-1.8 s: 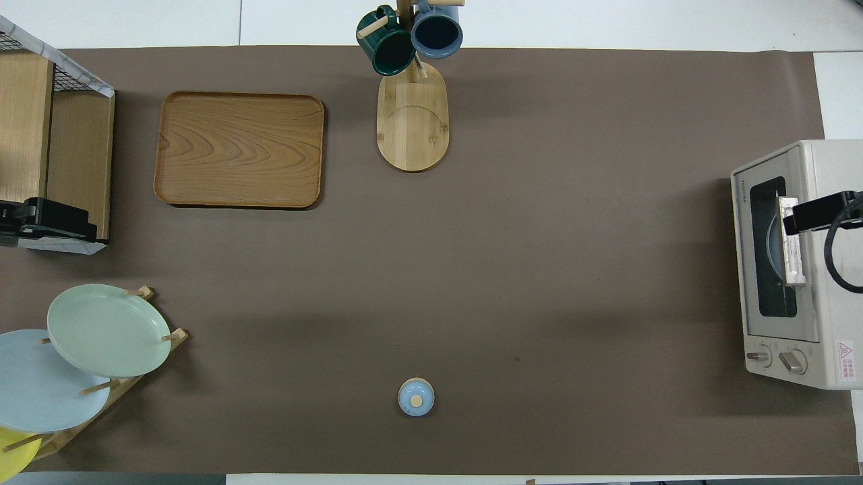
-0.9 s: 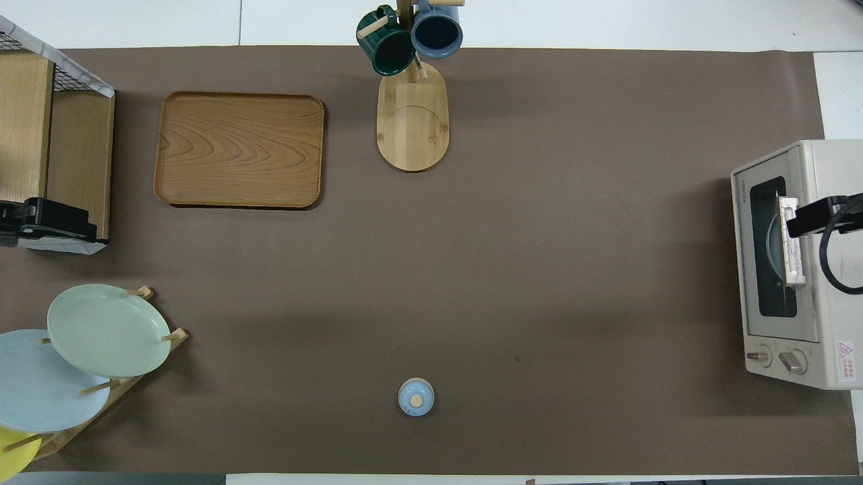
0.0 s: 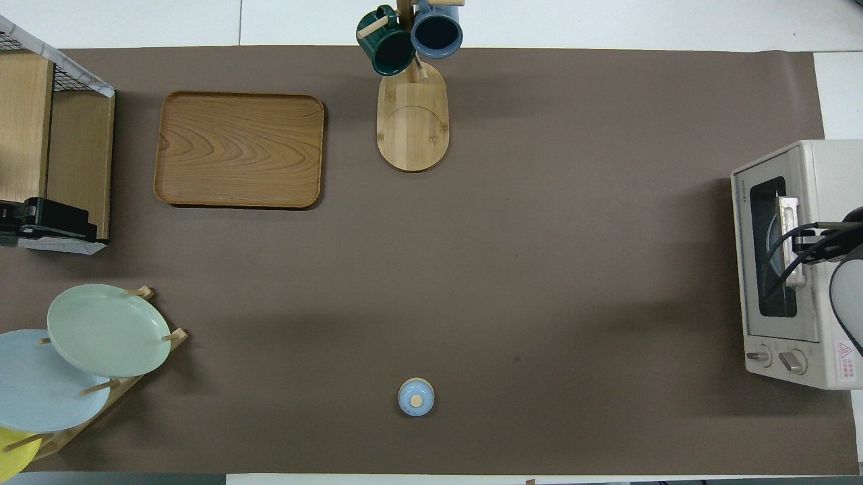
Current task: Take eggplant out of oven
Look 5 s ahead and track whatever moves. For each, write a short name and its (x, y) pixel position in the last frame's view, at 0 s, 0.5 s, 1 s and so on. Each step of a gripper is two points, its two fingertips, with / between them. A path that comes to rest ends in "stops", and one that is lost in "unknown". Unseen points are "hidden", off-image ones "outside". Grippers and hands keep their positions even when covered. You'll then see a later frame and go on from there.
toaster oven door: (774, 245) (774, 245) (771, 245) (751, 246) (724, 248) (707, 251) (701, 253) stops
robot's right gripper: (808, 256)/(807, 256) (800, 250)/(799, 250) (791, 250)/(791, 250) (749, 249)/(748, 249) (683, 243)/(682, 243) (657, 238)/(657, 238) (636, 222)/(636, 222) (640, 216)/(619, 212) (708, 236)/(678, 229) (722, 243)/(691, 239) (712, 247)/(707, 247)

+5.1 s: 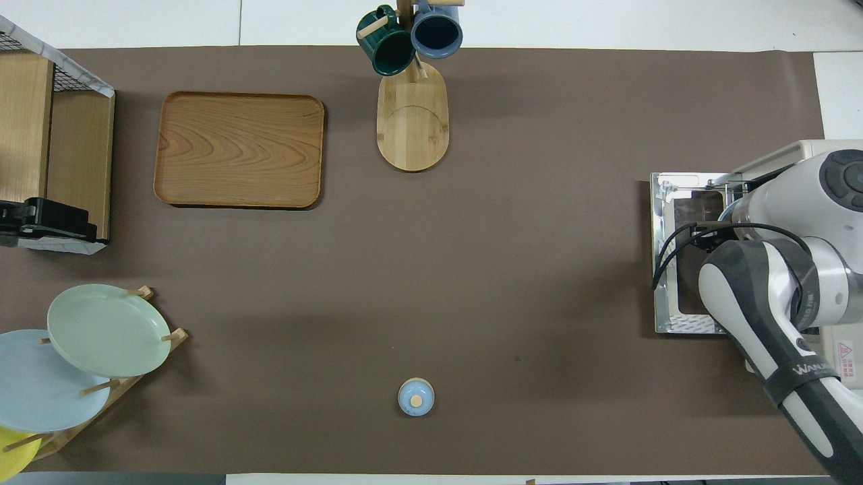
toaster oven door: (700, 253) (700, 253) (700, 253) (700, 253) (700, 253) (700, 253) (700, 253) (700, 253) (704, 252) (739, 248) (773, 245)
light blue plate: hidden hidden (535, 210) (425, 239) stops
dark purple eggplant: hidden hidden (539, 206) (430, 237) hidden hidden (421, 245) stops
robot's left gripper: (85, 232)/(11, 237) (85, 232)/(11, 237) (85, 232)/(11, 237) (85, 232)/(11, 237) (84, 232)/(10, 237) (85, 232)/(11, 237) (158, 229)/(87, 224) (320, 220)/(263, 202) (401, 247)/(356, 222) (427, 272)/(387, 247) (430, 275)/(391, 251)
robot's right gripper: (711, 246)/(709, 246) (652, 226)/(650, 226) (481, 210)/(479, 210) (376, 236)/(374, 236) (382, 232)/(367, 230) (491, 190)/(490, 190) (610, 220)/(609, 220) (635, 241)/(635, 241) (647, 244)/(647, 244) (712, 234)/(711, 234) (776, 230)/(776, 230)

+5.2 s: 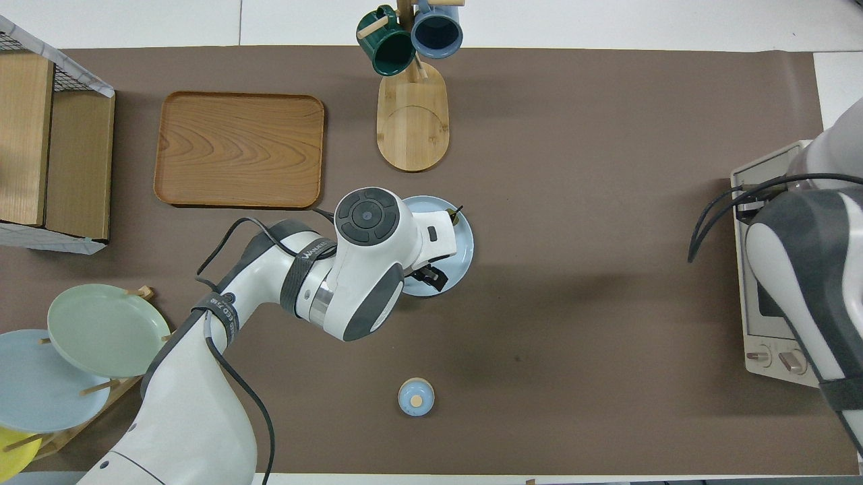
dark purple eggplant: (421, 244) (417, 239) (407, 224) (285, 157) (212, 147) (214, 142) stops
robot's left gripper: (430, 275)/(391, 251) (420, 268)/(403, 258) (413, 246)/(394, 239) (294, 181)/(273, 180) (224, 168)/(205, 171) (228, 162)/(209, 165) (226, 153)/(194, 157) (185, 134)/(133, 142) (100, 177)/(30, 185) (99, 230)/(28, 234) (94, 230)/(23, 235)
robot's right gripper: (766, 227)/(763, 227) (801, 220)/(751, 215) (835, 222)/(764, 212) (853, 223)/(779, 216) outside/(802, 219) outside/(811, 224) stops

